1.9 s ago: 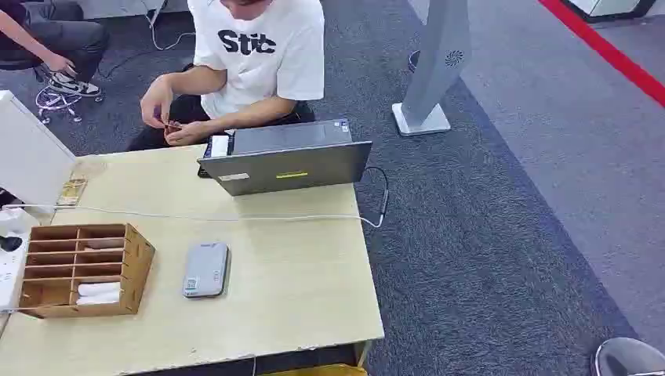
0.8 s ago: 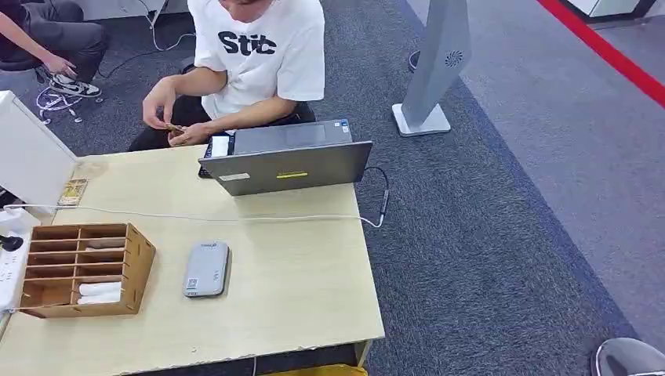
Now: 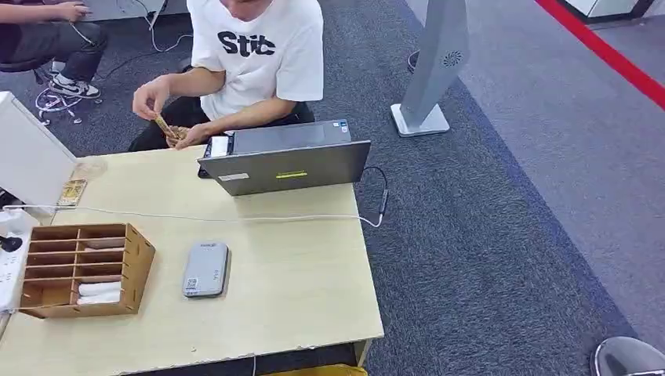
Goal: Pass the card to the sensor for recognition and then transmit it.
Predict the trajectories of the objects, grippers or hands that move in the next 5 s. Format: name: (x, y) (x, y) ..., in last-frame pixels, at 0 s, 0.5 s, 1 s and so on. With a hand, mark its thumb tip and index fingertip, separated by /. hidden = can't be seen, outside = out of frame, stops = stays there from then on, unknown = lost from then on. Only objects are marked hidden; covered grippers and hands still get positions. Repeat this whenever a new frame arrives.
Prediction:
gold printed card: (164, 126) (70, 140) hidden (99, 157) (119, 182) (152, 223) (176, 251) (183, 258) (187, 262) (175, 257) (150, 243)
robot hand: outside outside outside (85, 175)/(91, 161) (108, 194)/(112, 181) (146, 227)/(147, 215) (170, 249)/(169, 238) (179, 256)/(180, 246) (183, 262)/(186, 252) (170, 258)/(173, 248) (144, 244)/(143, 233)
human hand on the left: (158, 112)/(154, 117) (75, 135)/(64, 135) (3, 104)/(0, 91) (83, 131)/(76, 130) (117, 141)/(109, 143) (120, 138)/(113, 138) (133, 143)/(128, 144) (151, 145)/(143, 148) (161, 146)/(152, 150) (155, 140)/(145, 143) (139, 125)/(128, 125)
human hand on the right: (177, 146)/(168, 138) (170, 140)/(169, 128) (166, 140)/(168, 127) (165, 139)/(168, 127) (166, 139)/(167, 129) (167, 140)/(167, 134) (168, 142)/(166, 137) (166, 138)/(168, 141) stops

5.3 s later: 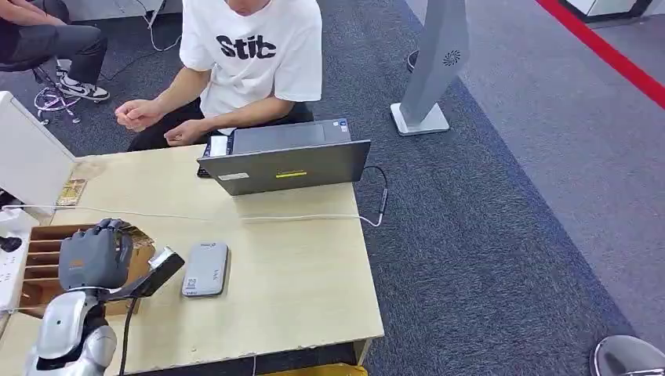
gold printed card: (135, 235) (104, 206) (73, 178) (110, 171) (146, 175) (153, 173) (138, 177) (112, 191) (109, 228) (105, 265) (102, 294)
robot hand: (128, 236)/(125, 223) (99, 212)/(94, 197) (71, 187)/(64, 171) (93, 214)/(73, 172) (99, 286)/(74, 227) (48, 336)/(26, 287) outside outside outside outside (97, 334)/(82, 276)
human hand on the left: (129, 115)/(117, 114) (100, 136)/(94, 139) (71, 156)/(72, 164) (104, 167)/(103, 179) (149, 170)/(129, 181) (166, 168)/(137, 179) (142, 172)/(119, 178) (104, 177)/(87, 176) (100, 170)/(86, 171) (95, 162)/(84, 167) (95, 169)/(86, 177)

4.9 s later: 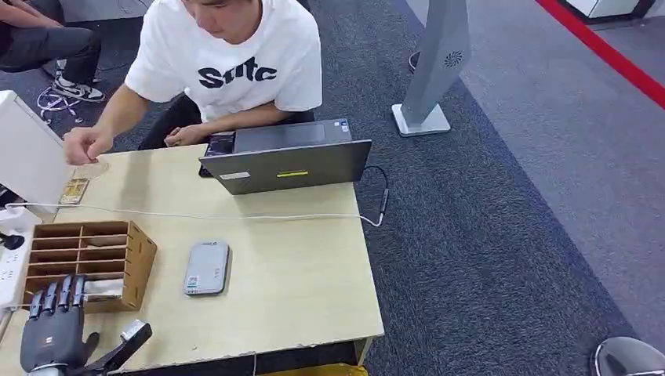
gold printed card: (102, 295) (105, 290) (86, 280) (7, 255) (35, 269) (101, 292) (96, 296) (91, 300) (102, 285) (107, 278) (109, 279)
second gold printed card: (40, 304) (40, 304) (40, 304) (40, 304) hidden (46, 304) (46, 304) (46, 304) (46, 302) (48, 302) (57, 300)
robot hand: (96, 334)/(81, 276) (101, 331)/(86, 276) (106, 328)/(91, 273) (101, 327)/(90, 267) (68, 335)/(57, 273) (43, 341)/(29, 277) (46, 338)/(30, 276) (49, 334)/(31, 275) (47, 308)/(24, 249) (47, 315)/(30, 256) (55, 326)/(50, 266)
human hand on the left: (91, 156)/(83, 163) (107, 220)/(98, 231) (96, 263)/(87, 273) (3, 231)/(0, 225) (26, 253)/(18, 255) (89, 281)/(86, 294) (84, 282)/(74, 297) (79, 283)/(62, 301) (70, 180)/(64, 194) (110, 203)/(93, 210) (113, 218)/(91, 228)

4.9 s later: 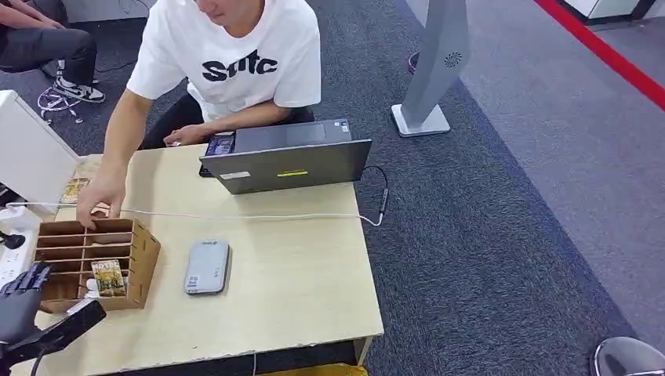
gold printed card: (109, 278) (108, 279) (114, 275) (116, 274) (116, 274) (116, 274) (116, 274) (116, 275) (114, 277) (115, 269) (116, 263)
second gold printed card: (57, 300) (57, 300) (57, 300) (54, 301) (54, 301) (54, 301) (57, 300) (58, 295) (50, 285) hidden hidden
wooden desk organizer: (93, 265) (93, 265) (96, 264) (97, 263) (97, 263) (97, 263) (97, 263) (96, 263) (95, 265) (99, 257) (101, 252)
robot hand: (54, 326)/(48, 267) (58, 324)/(58, 262) (58, 319)/(52, 256) (47, 320)/(39, 255) (43, 324)/(38, 258) (49, 319)/(45, 264) (55, 307)/(53, 278) (52, 297)/(52, 284) (42, 287)/(43, 276) outside outside
human hand on the left: (113, 218)/(91, 228) (112, 218)/(90, 228) (113, 216)/(93, 226) (113, 214)/(95, 225) (114, 214)/(95, 225) (113, 214)/(94, 226) (112, 215)/(93, 226) (112, 216)/(93, 227) (110, 217)/(91, 229) (113, 209)/(97, 220) (84, 190)/(73, 195)

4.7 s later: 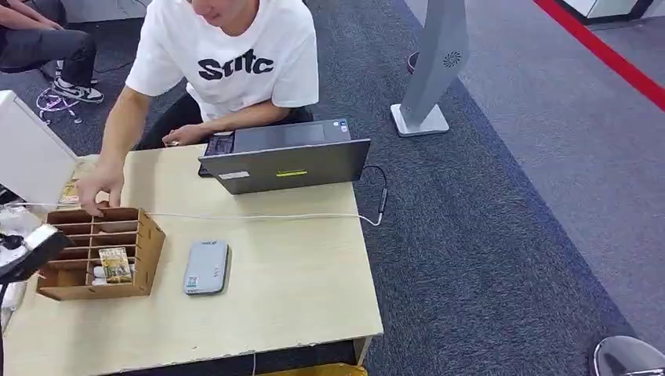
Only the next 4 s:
human hand on the left: (114, 206)/(100, 215) (63, 179)/(54, 181) (12, 153)/(9, 147) (27, 162)/(23, 162) (101, 218)/(99, 236) (114, 250)/(117, 266) (112, 266)/(114, 279) (84, 266)/(79, 285) (40, 264)/(31, 290)

